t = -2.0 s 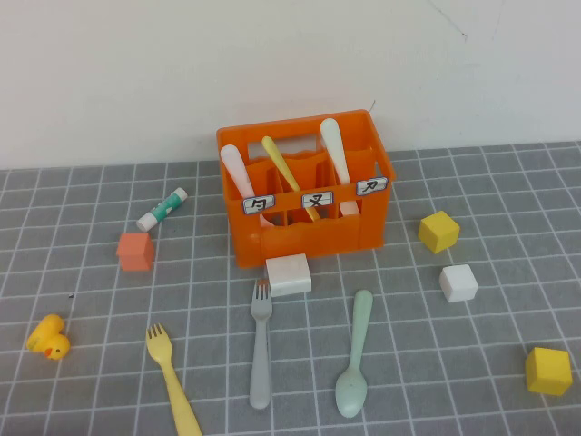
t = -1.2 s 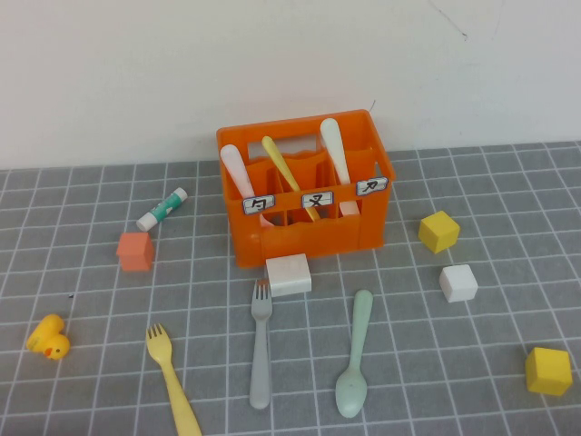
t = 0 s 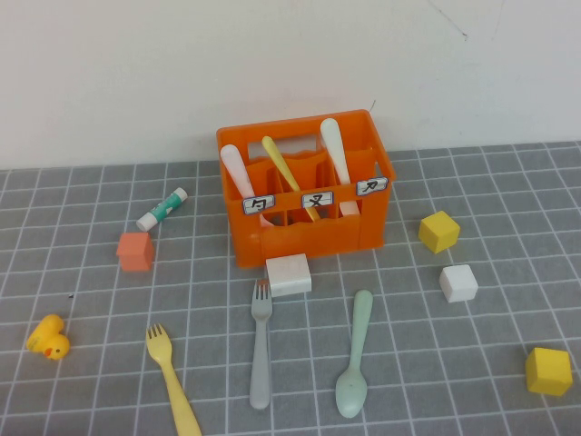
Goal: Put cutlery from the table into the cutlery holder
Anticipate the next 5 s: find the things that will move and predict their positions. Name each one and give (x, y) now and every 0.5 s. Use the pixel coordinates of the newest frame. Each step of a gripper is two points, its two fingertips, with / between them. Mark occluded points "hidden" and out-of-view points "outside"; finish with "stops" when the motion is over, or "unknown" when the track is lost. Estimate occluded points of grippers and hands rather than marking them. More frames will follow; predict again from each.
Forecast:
robot's left gripper: outside outside outside outside outside (50, 425)/(50, 425) (23, 434)/(25, 434) (166, 368)/(169, 368) (66, 253)/(69, 252) (84, 379)/(87, 378) (167, 297)/(167, 297)

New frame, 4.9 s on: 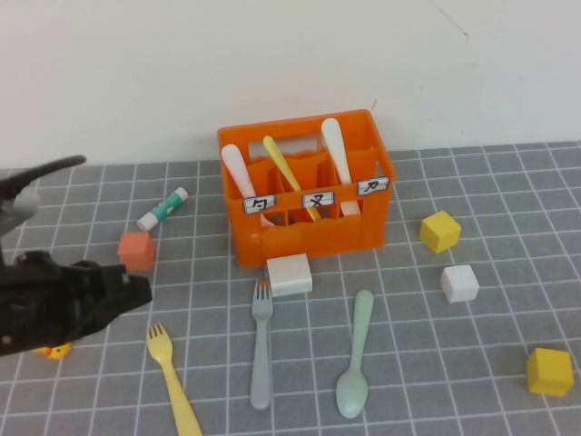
yellow plastic fork: (174, 387) (174, 387) (174, 387) (174, 387) (175, 387) (189, 387) (187, 387) (187, 387) (187, 387) (187, 387) (192, 384)
robot's left gripper: (161, 291)/(161, 291) (117, 356)/(117, 356) (129, 345)/(132, 344) (158, 357)/(191, 351) (158, 359)/(191, 355) (178, 327)/(209, 326) (176, 369)/(210, 370) (195, 376)/(229, 377) (177, 392)/(212, 393) (175, 400)/(210, 402) (201, 406)/(216, 408)

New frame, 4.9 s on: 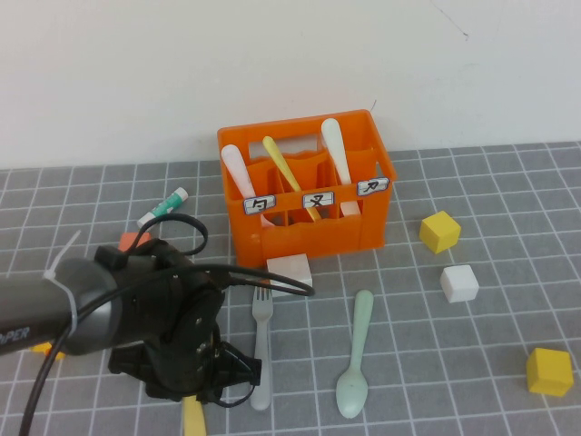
yellow plastic fork: (191, 385) (196, 381) (202, 370) (203, 368) (204, 367) (204, 367) (205, 367) (204, 353) (183, 291) (264, 117) (344, 58)
robot's left gripper: (194, 405)/(217, 407) (202, 404)/(215, 406) (203, 384)/(215, 387) (200, 379)/(223, 384) (224, 335)/(258, 338) (205, 340)/(239, 342) (219, 340)/(244, 342) (217, 339)/(236, 340) (201, 248)/(223, 248) (273, 60)/(297, 63) (360, 20)/(382, 20)

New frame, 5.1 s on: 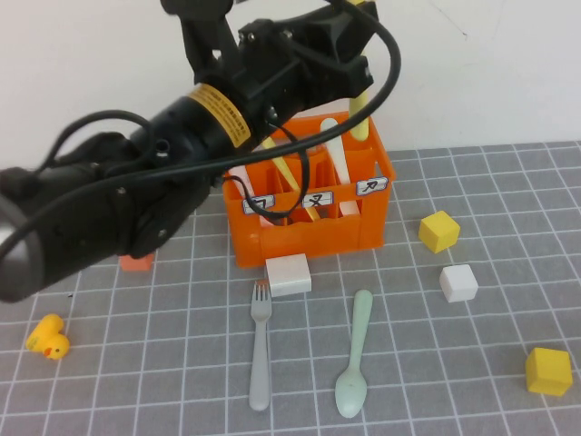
yellow plastic fork: (360, 53) (334, 71) (328, 97) (321, 122) (315, 148) (310, 191) (308, 208) stops
robot's left gripper: (361, 25)/(381, 23) (345, 53)/(366, 54) (318, 84)/(336, 81) (320, 115)/(338, 113) (328, 123)/(351, 124) (318, 102)/(337, 105) (260, 85)/(260, 85) (228, 335)/(228, 335) (265, 320)/(289, 323) (249, 328)/(286, 330) (228, 291)/(257, 294)

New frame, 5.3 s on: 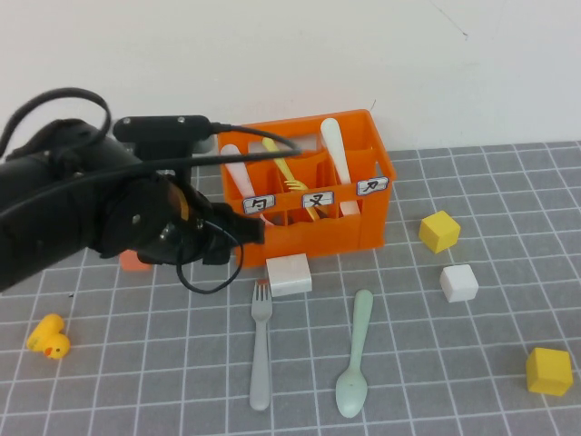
gray plastic fork: (261, 346) (261, 346) (261, 346) (264, 324) (276, 211) (288, 98) (348, 76) (324, 105) (316, 141) (310, 183) (310, 183)
robot's left gripper: (204, 252)/(235, 252) (235, 312)/(263, 309) (265, 335)/(293, 333) (265, 344)/(284, 343) (256, 332)/(265, 332) (303, 99)/(313, 98) (363, 81)/(372, 83) (340, 101)/(348, 102) (334, 123)/(351, 126) (323, 91)/(338, 93) (240, 79)/(241, 79)

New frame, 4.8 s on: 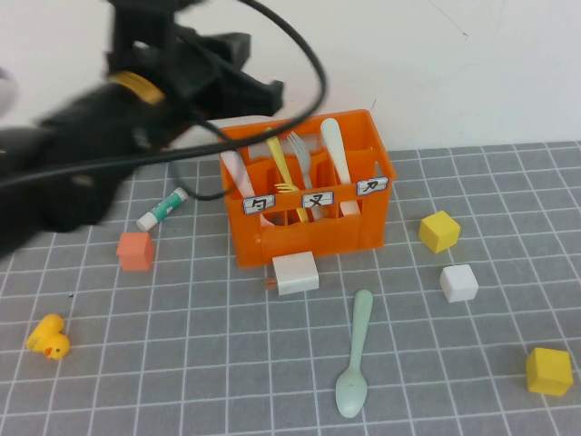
robot's left gripper: (268, 53)/(269, 53) (158, 178)/(158, 178) outside (2, 362)/(2, 362) (4, 354)/(4, 354) (4, 353)/(4, 353) (4, 354)/(4, 354) (4, 353)/(4, 353) (3, 353)/(4, 353) outside outside
robot's right gripper: outside outside (566, 331)/(566, 331) (413, 364)/(413, 364) (332, 381)/(332, 381) (371, 409)/(371, 409) (334, 296)/(342, 290) (326, 331)/(349, 308) (322, 345)/(342, 320) (311, 361)/(320, 344) (320, 362)/(326, 345)

